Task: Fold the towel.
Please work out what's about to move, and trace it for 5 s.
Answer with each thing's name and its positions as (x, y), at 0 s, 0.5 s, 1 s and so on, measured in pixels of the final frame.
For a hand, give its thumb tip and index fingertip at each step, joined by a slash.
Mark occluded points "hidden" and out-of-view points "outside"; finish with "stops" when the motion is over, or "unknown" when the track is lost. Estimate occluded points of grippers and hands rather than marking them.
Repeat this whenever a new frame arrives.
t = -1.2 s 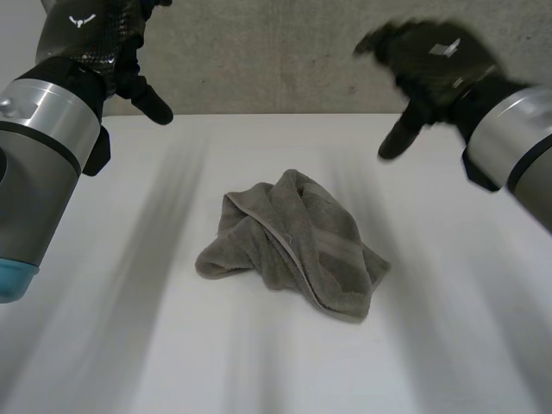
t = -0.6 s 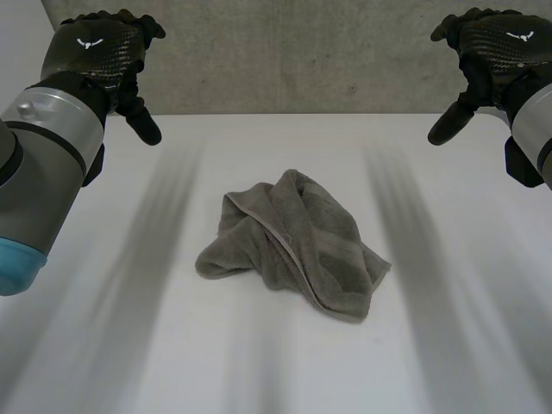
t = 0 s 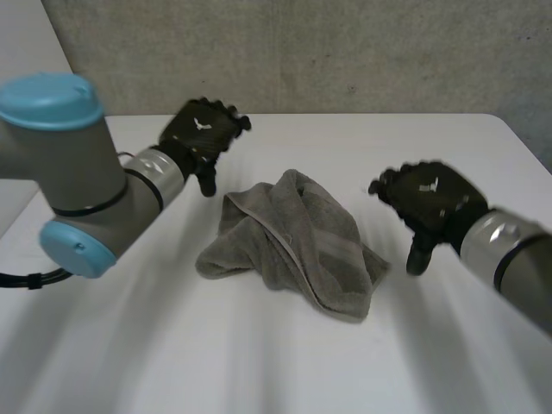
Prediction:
gray towel: (296, 242) (296, 242) (252, 218) (221, 207) (207, 216) (233, 113) (285, 223) (285, 229) (289, 227) stops
left robot hand: (209, 192)/(248, 126) (239, 218)/(276, 173) (208, 164)/(237, 120) (178, 137)/(202, 92) (149, 152)/(174, 100) outside (169, 236)/(180, 193) (161, 241)/(172, 196) (151, 241)/(162, 195) (144, 244)/(155, 200) (143, 251)/(155, 212)
right robot hand: (414, 271)/(371, 190) (401, 361)/(372, 274) (377, 314)/(354, 226) (345, 271)/(327, 194) (300, 233)/(287, 187) outside (369, 270)/(343, 234) (401, 284)/(377, 248) (434, 262)/(415, 228) (456, 244)/(439, 211) (460, 234)/(442, 201)

